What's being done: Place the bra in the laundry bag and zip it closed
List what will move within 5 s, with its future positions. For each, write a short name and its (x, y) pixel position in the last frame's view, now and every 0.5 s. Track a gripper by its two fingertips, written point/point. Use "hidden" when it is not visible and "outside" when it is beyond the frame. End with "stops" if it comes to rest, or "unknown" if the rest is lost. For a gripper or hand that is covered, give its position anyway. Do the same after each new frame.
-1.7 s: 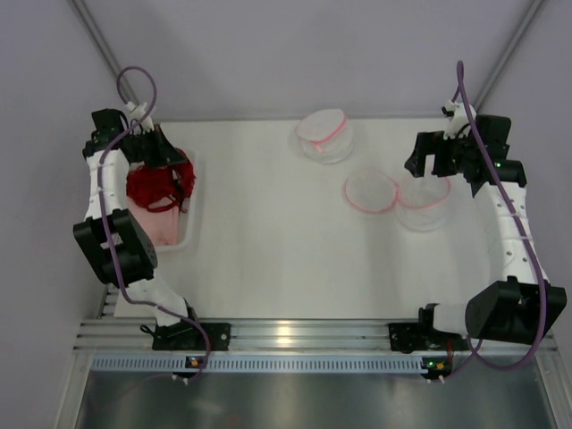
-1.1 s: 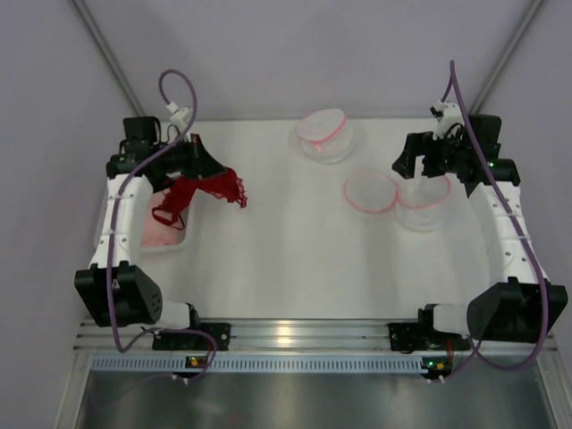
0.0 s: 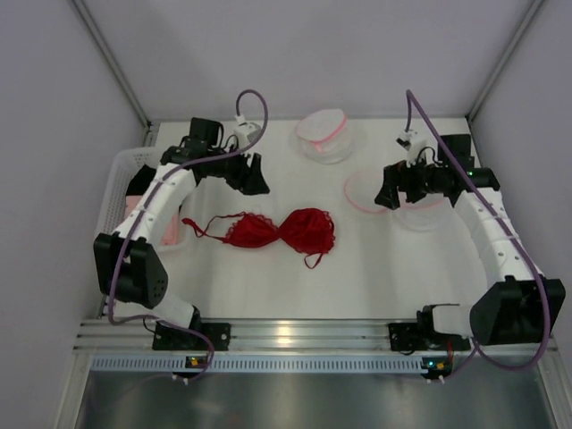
red lace bra: (281, 231) (281, 231) (281, 231) (281, 231) (281, 235) (282, 238) (283, 241) (290, 242) (296, 240) (292, 229) (291, 227)
robot's left gripper: (259, 183)/(270, 191) (227, 228)/(231, 246) (228, 237)/(229, 256) (233, 243)/(233, 245) (236, 247)/(236, 247) (243, 249)/(243, 249) (245, 252)/(245, 252) (250, 254)/(250, 254) (261, 225)/(261, 225) (245, 202)/(251, 206) (275, 214)/(275, 214)
robot's right gripper: (376, 200)/(397, 189) (335, 203)/(351, 191) (319, 209)/(330, 199) (324, 213)/(324, 213) (326, 216)/(333, 209) (315, 217)/(323, 209) (317, 221)/(317, 221) (336, 215)/(336, 215) (340, 223)/(340, 223) (338, 216)/(338, 216) (336, 209)/(336, 209)

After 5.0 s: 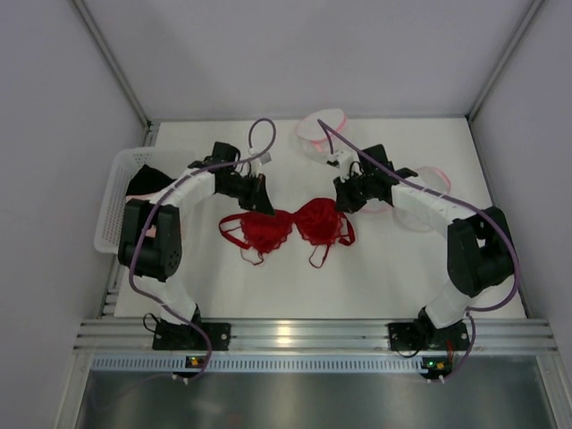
red lace bra: (291, 227) (290, 225) (290, 227) (286, 228) (283, 228) (283, 228) (284, 229) (282, 230) (279, 231) (282, 231) (288, 231)
robot's left gripper: (275, 214)/(275, 214) (270, 227)/(270, 227) (264, 216)/(264, 216) (252, 221)/(255, 221) (256, 195)/(263, 198) (249, 183)/(258, 186) (240, 178)/(249, 181) (242, 183)/(251, 188) (231, 191)/(240, 194) (217, 196)/(228, 197) (227, 215)/(238, 218)
robot's right gripper: (336, 209)/(336, 209) (339, 211)/(339, 211) (340, 216)/(340, 216) (337, 231)/(345, 223) (355, 239)/(363, 232) (350, 259)/(356, 249) (351, 253)/(351, 252) (350, 237)/(350, 237) (317, 236)/(317, 236) (319, 246)/(319, 246) (322, 246)/(328, 243)

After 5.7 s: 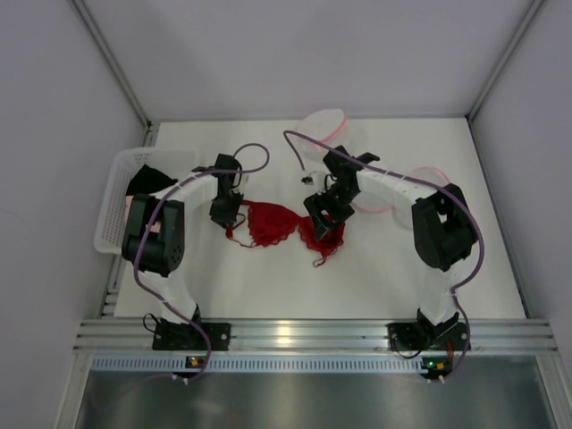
robot's left gripper: (226, 227)/(231, 229) (229, 223)/(229, 223) (226, 217)/(232, 218) (228, 220)/(231, 220) (222, 215)/(222, 215) (215, 207)/(224, 209) (223, 219)/(223, 219) (220, 191)/(220, 191) (267, 207)/(267, 207) (284, 229)/(284, 230) (254, 202)/(263, 204)
robot's right gripper: (317, 239)/(331, 229) (322, 224)/(340, 213) (328, 222)/(347, 211) (339, 218)/(359, 208) (342, 219)/(363, 210) (342, 219)/(362, 210) (343, 222)/(364, 212) (345, 222)/(366, 213) (346, 223)/(366, 215) (349, 232)/(369, 227) (348, 235)/(363, 231)

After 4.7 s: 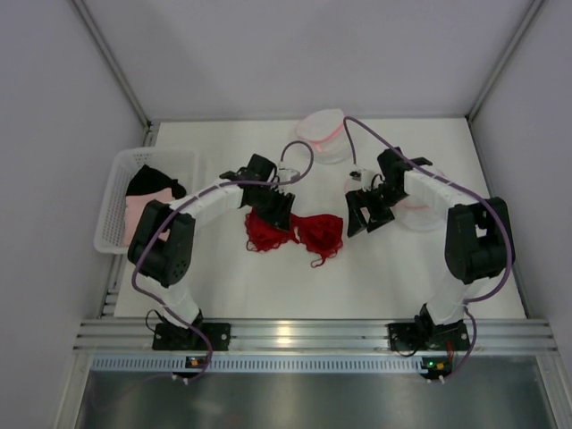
red lace bra: (295, 232) (295, 232) (295, 231) (293, 229) (295, 225) (302, 226) (308, 227) stops
robot's left gripper: (281, 224)/(289, 229) (242, 214)/(250, 214) (243, 223)/(250, 222) (251, 219)/(251, 219) (257, 206)/(257, 206) (309, 223)/(309, 223) (328, 224)/(328, 224) (326, 219)/(330, 220) (303, 192)/(309, 193) (286, 206)/(294, 207) (276, 203)/(292, 205)
robot's right gripper: (349, 235)/(367, 231) (346, 234)/(360, 231) (342, 234)/(356, 233) (339, 234)/(344, 234) (332, 229)/(332, 229) (328, 227)/(328, 227) (330, 231)/(333, 231) (346, 227)/(356, 226) (337, 219)/(353, 220) (319, 218)/(338, 220) (319, 222)/(325, 223)

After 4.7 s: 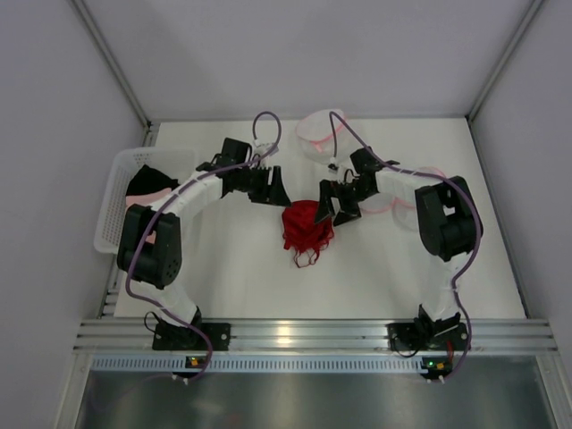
red lace bra: (307, 226) (309, 226) (304, 224) (303, 224) (303, 218) (299, 202) (288, 187) (276, 189) (271, 196) (299, 200) (335, 200)
pink-trimmed mesh laundry bag: (401, 197) (401, 197) (401, 197) (401, 197) (401, 197) (401, 197) (401, 197) (394, 197) (374, 200) (336, 218) (335, 223)
robot's left gripper: (280, 204)/(291, 205) (274, 202)/(292, 205) (282, 198)/(294, 206) (299, 221)/(304, 228) (303, 222)/(303, 222) (297, 195)/(298, 195) (283, 188)/(284, 188) (268, 188)/(269, 188) (267, 198)/(268, 198) (295, 200)/(296, 200) (336, 199)/(337, 198)
robot's right gripper: (314, 223)/(333, 225) (321, 222)/(321, 222) (314, 219)/(315, 218) (311, 217)/(311, 216) (310, 217)/(312, 213) (362, 164)/(378, 157) (436, 164)/(454, 160) (440, 181)/(444, 180) (392, 186)/(392, 186) (367, 192)/(367, 192) (365, 200)/(365, 200)

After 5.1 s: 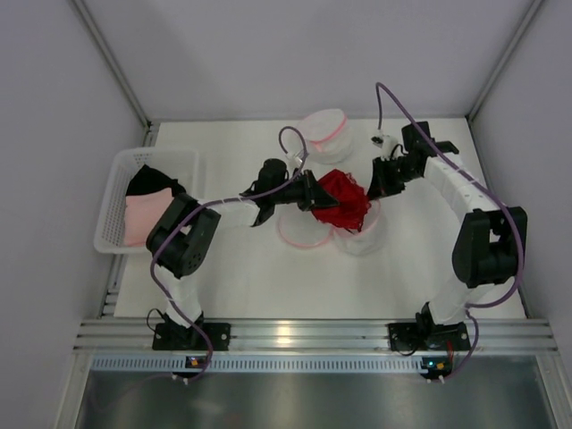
red lace bra: (341, 200) (357, 218) (353, 215) (346, 212) (344, 212) (343, 218) (341, 222) (343, 222) (346, 221) (340, 216) (330, 222)
pink-trimmed mesh laundry bag: (335, 223) (340, 229) (339, 220) (339, 210) (342, 205) (337, 210) (331, 213) (332, 213) (333, 213) (323, 196) (319, 208)
robot's left gripper: (337, 203)/(338, 202) (356, 221)/(357, 221) (358, 238)/(359, 238) (339, 222)/(340, 221) (354, 225)/(356, 224) (323, 219)/(343, 215) (298, 197)/(317, 196) (276, 186)/(291, 184) (286, 193)/(288, 192) (274, 160)/(274, 160) (276, 169)/(276, 169)
robot's right gripper: (368, 199)/(368, 199) (372, 203)/(372, 203) (372, 202)/(372, 202) (366, 225)/(366, 225) (354, 225)/(354, 225) (358, 221)/(358, 221) (362, 228)/(362, 228) (364, 232)/(364, 232) (367, 229)/(367, 229) (367, 223)/(367, 223) (353, 215)/(353, 215)

